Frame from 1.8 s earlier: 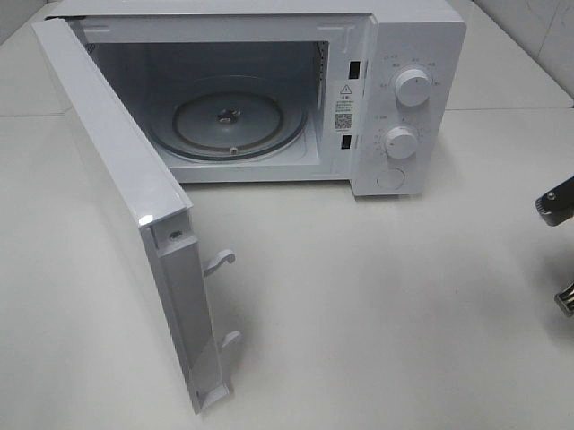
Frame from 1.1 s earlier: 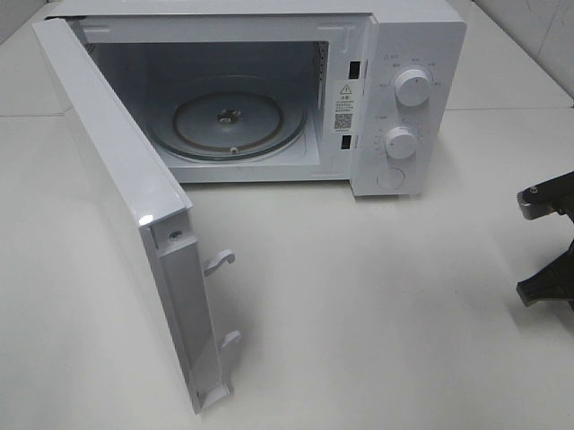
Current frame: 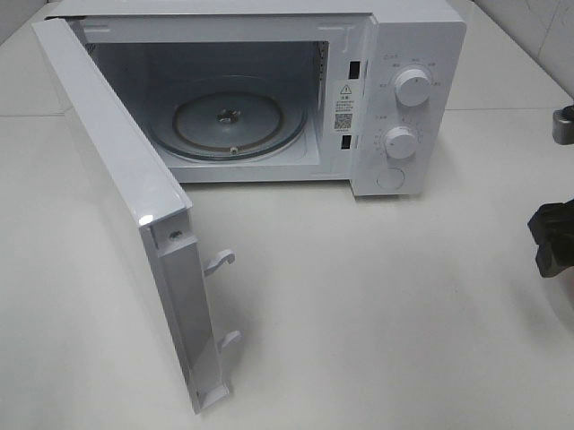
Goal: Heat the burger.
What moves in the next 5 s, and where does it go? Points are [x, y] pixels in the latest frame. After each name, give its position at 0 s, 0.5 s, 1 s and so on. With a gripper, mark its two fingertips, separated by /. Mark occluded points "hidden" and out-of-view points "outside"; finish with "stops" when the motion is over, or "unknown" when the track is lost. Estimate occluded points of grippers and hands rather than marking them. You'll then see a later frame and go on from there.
white microwave door: [136, 199] [136, 199] [136, 199] [136, 199] [136, 199] [136, 199] [136, 199] [139, 197] [160, 186] [186, 155] [213, 113]
left gripper: outside outside outside outside outside outside outside outside [112, 148]/[111, 190] [149, 129]/[156, 170] [220, 100]/[237, 139]

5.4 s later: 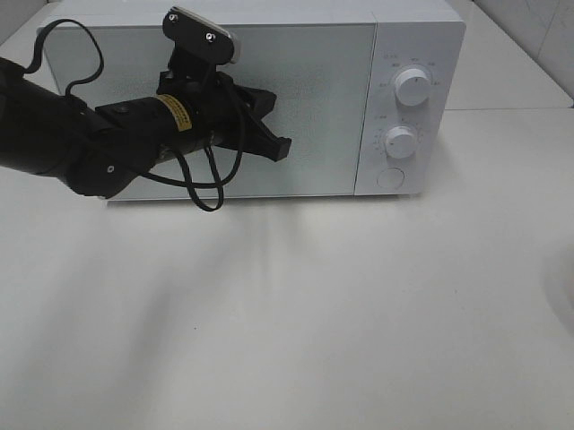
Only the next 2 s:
left gripper: [274, 100]/[290, 147] [154, 124]/[177, 169] [82, 139]/[109, 183] outside outside

